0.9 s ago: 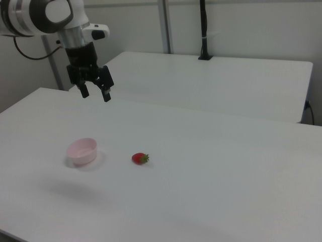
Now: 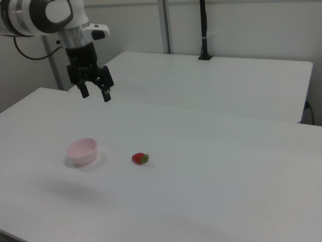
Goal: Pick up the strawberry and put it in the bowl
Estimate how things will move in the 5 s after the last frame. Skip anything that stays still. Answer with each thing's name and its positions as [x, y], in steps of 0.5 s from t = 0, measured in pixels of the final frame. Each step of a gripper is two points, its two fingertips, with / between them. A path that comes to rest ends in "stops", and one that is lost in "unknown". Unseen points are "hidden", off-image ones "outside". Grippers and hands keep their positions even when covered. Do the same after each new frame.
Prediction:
red strawberry: [140, 158] [140, 158] [140, 158] [140, 158] [140, 158] [141, 157] [141, 155] [118, 146] [91, 137] [87, 143] [82, 148]
black robot gripper: [86, 96]/[107, 100] [94, 105]/[115, 109] [102, 114]/[123, 117] [112, 124]/[130, 128] [126, 137]/[135, 146] [131, 145]/[138, 152] [137, 152]/[141, 158] [115, 146]/[121, 150] [89, 136]/[99, 138] [87, 127]/[100, 129] [85, 118]/[101, 120]

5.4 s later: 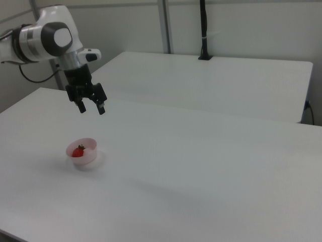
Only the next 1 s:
black robot gripper: [83, 111]/[102, 113] [84, 105]/[104, 108] [85, 99]/[105, 103]

